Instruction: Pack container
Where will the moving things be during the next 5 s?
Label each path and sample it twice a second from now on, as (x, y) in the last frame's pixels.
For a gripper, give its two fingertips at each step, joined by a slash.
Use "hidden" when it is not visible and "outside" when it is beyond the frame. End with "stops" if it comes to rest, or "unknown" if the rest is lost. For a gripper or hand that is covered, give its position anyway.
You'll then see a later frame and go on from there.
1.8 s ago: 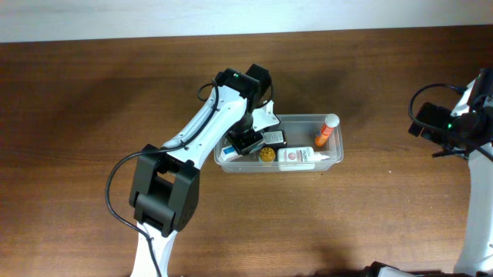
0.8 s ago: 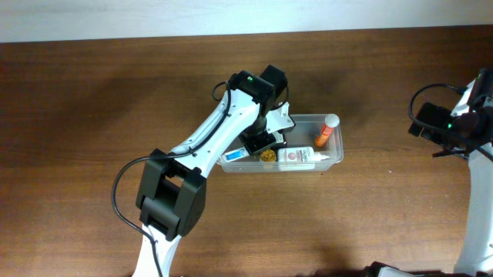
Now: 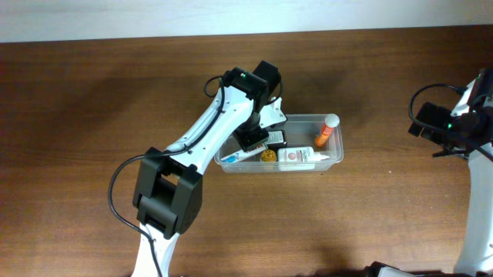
robot's left gripper: (244, 136)/(253, 150) (246, 94)/(272, 121) (168, 84)/(212, 103) (99, 130)/(159, 137) (98, 177)/(156, 185) (109, 174)/(165, 184) (144, 154)/(189, 173) (132, 150)/(178, 164) (129, 160)/(175, 171) (119, 167)/(166, 173) (124, 174)/(167, 180)

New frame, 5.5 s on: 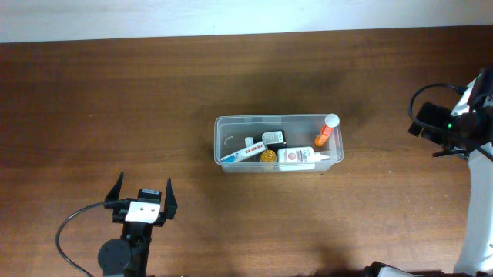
robot's right gripper: (417, 123)/(457, 143) (417, 123)/(457, 143) (417, 124)/(457, 143) (415, 116)/(459, 133) (375, 146)/(415, 155) (352, 163)/(389, 162) (348, 167)/(386, 164) (337, 173)/(375, 164) stops

